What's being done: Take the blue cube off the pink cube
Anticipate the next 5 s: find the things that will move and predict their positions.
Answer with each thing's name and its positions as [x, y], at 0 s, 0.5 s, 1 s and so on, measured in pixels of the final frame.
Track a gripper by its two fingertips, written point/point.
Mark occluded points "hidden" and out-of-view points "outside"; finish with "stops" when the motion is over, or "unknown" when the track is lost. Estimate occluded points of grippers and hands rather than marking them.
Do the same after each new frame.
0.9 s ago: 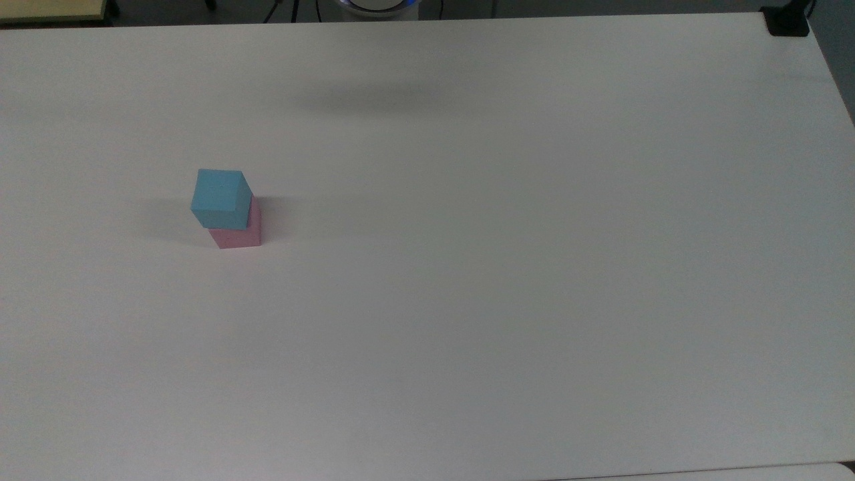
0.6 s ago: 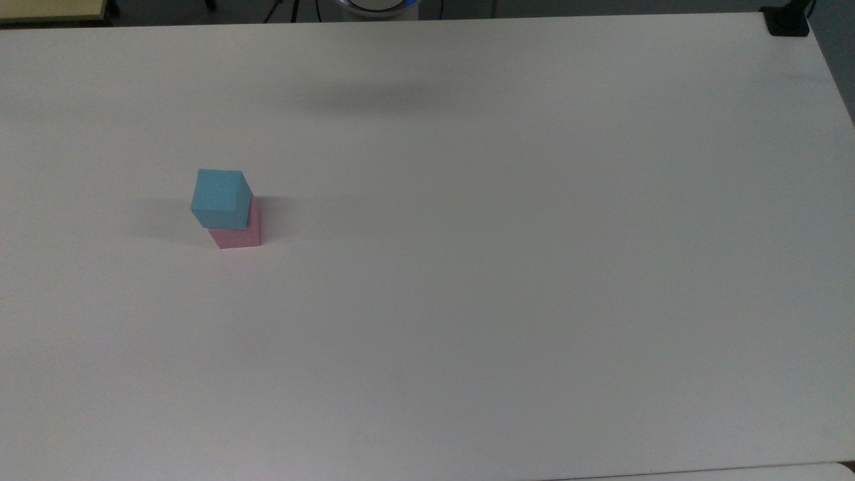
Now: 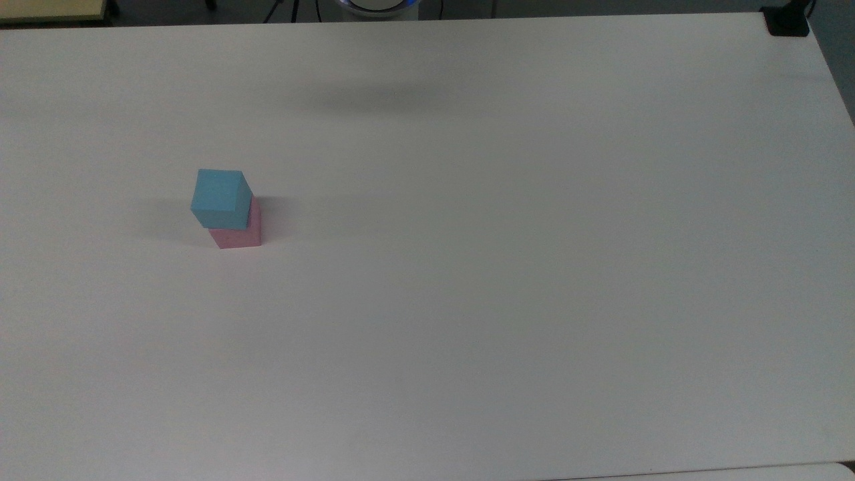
blue cube: [222, 199] [222, 199] [222, 199] [222, 199] [222, 199] [222, 199] [222, 199] [232, 198] [221, 190] [182, 164] [171, 134]
black robot gripper: outside outside outside [178, 35]/[261, 32] [164, 99]/[242, 100] [168, 160]/[241, 164] [178, 186]/[250, 192] [203, 197]/[258, 202] [197, 189]/[242, 195] [157, 159]/[202, 168] [146, 133]/[190, 137]

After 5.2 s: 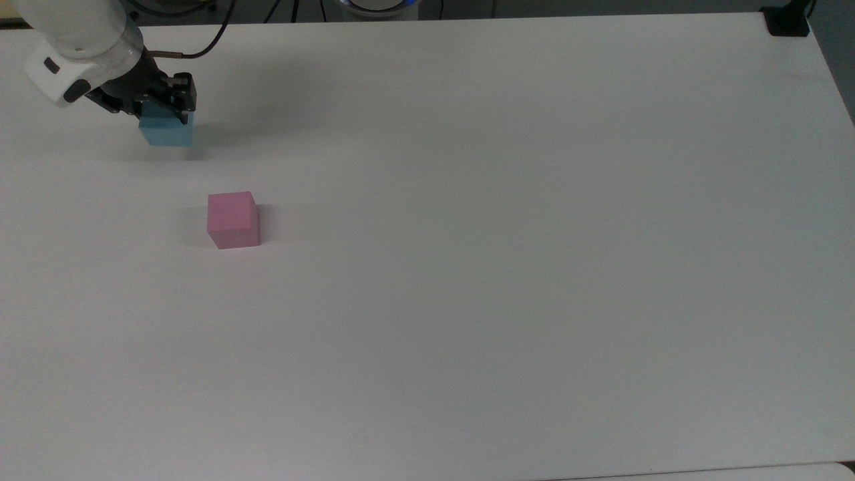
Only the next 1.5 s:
black robot gripper: [142, 120]/[184, 123] [144, 129]/[186, 131] [132, 125]/[184, 125] [123, 71]/[185, 77]

